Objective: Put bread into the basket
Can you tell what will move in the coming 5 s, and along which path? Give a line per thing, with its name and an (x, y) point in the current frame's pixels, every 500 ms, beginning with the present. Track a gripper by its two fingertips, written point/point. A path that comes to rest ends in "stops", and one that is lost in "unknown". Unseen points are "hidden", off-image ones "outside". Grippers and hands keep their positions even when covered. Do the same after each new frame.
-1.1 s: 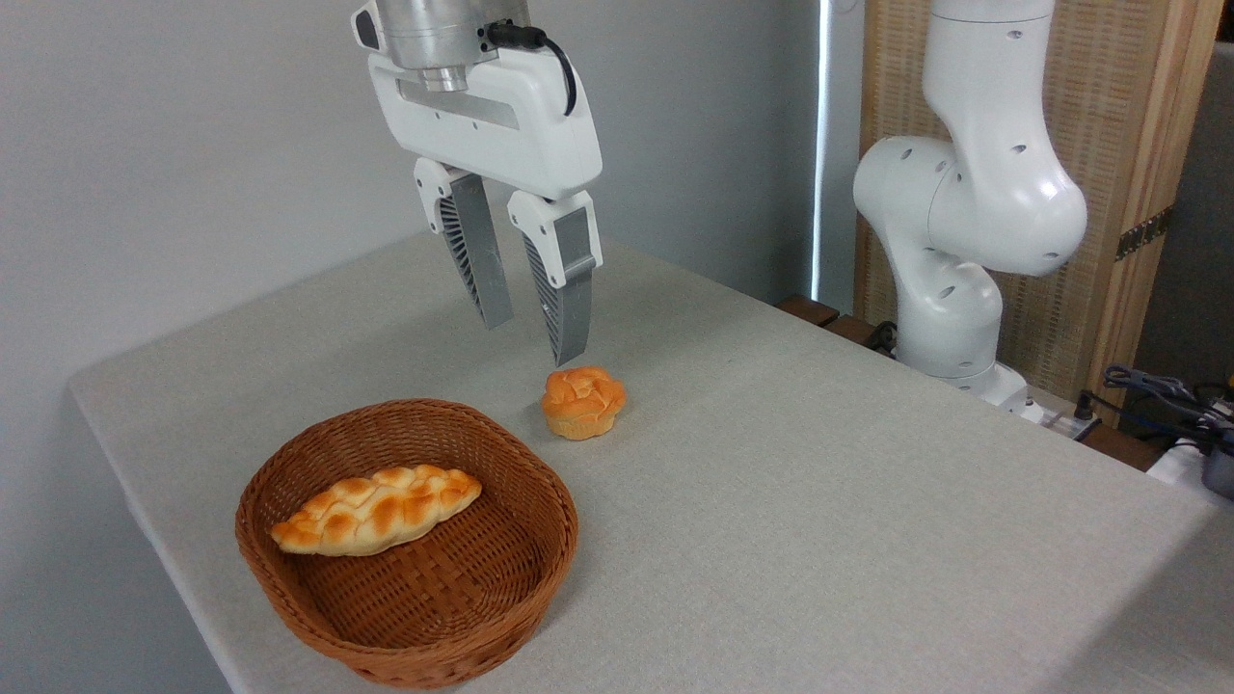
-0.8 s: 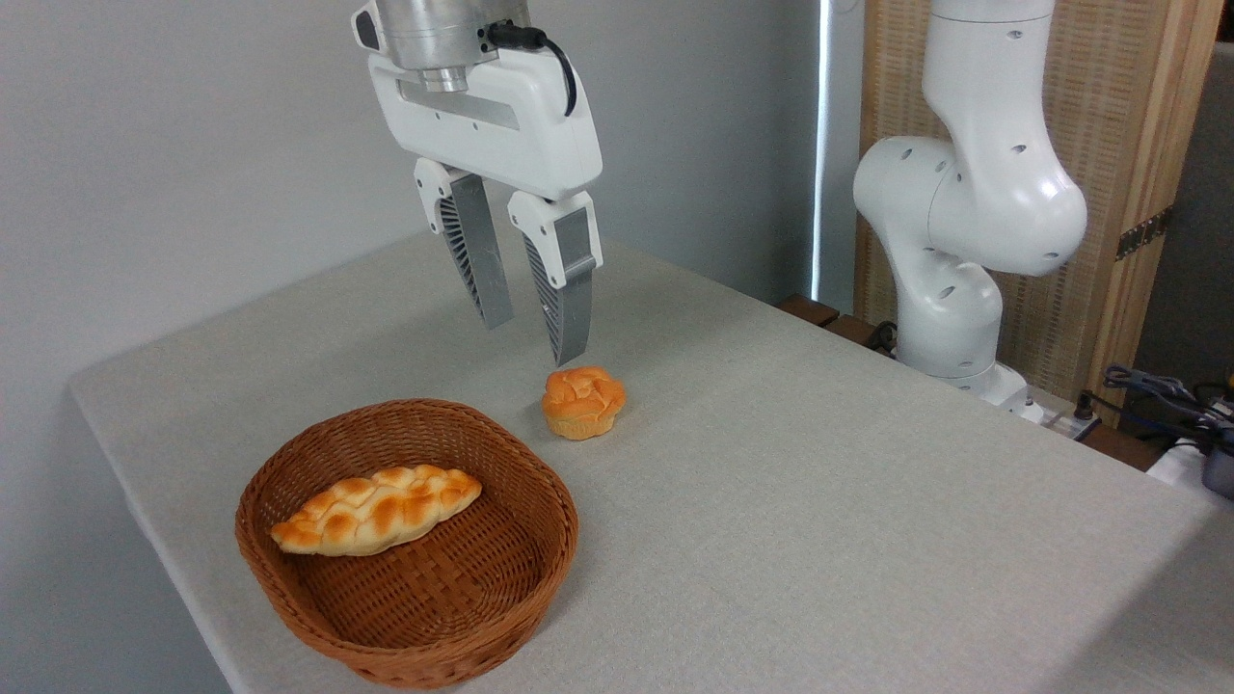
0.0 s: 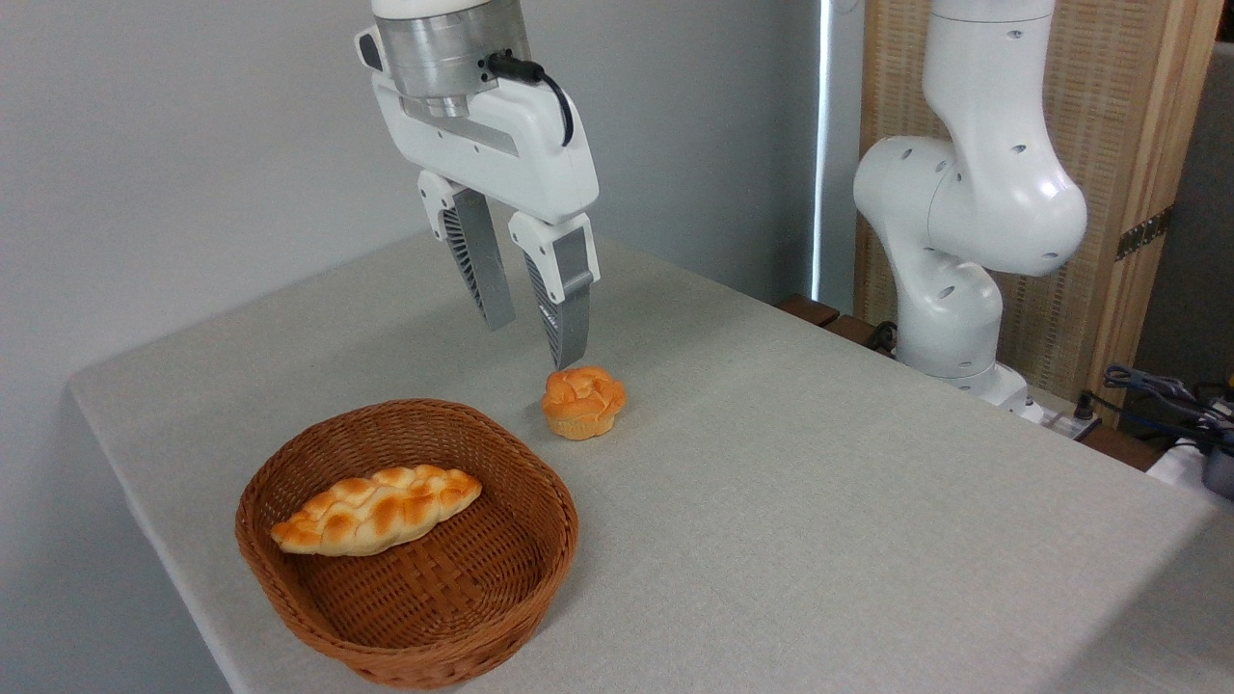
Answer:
round orange bread roll: (582, 403) (582, 403) (582, 403) (582, 403) (582, 403) (582, 403) (582, 403) (577, 398) (577, 397) (575, 397) (550, 382)
white gripper with gray fingers: (503, 326)/(569, 364) (516, 329)/(571, 371) (524, 346)/(567, 390) (544, 353)/(586, 397) (558, 358)/(599, 401) (561, 357)/(601, 399) (573, 365)/(605, 408) (569, 377)/(599, 417) (567, 380)/(596, 420) (569, 383)/(594, 420) (543, 368)/(569, 404)

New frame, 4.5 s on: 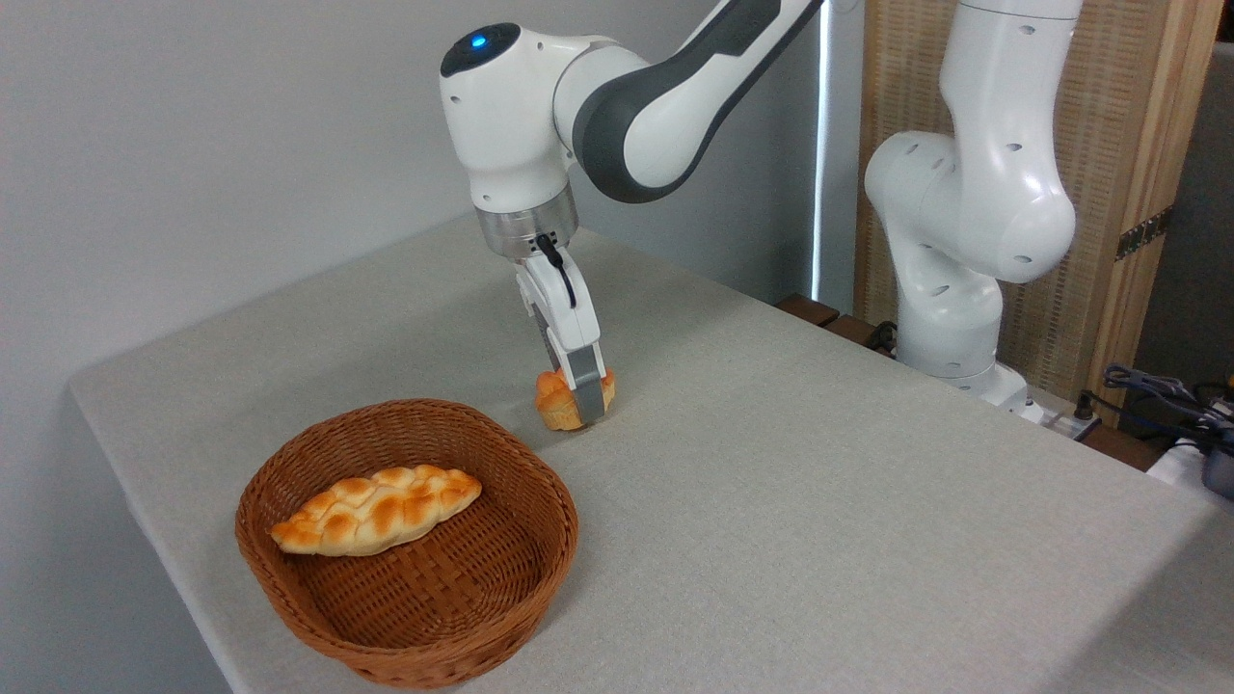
round orange bread roll: (575, 397) (547, 380) (520, 363) (494, 417) (468, 519) (450, 598) stops
white gripper with gray fingers: (569, 384)/(594, 420) (540, 367)/(567, 403) (511, 350)/(539, 385) (480, 378)/(511, 417) (447, 436)/(483, 483) (420, 481)/(460, 535) (429, 406)/(480, 461) (436, 323)/(501, 373) (446, 305)/(518, 353) (461, 312)/(536, 360) (463, 316)/(536, 363)

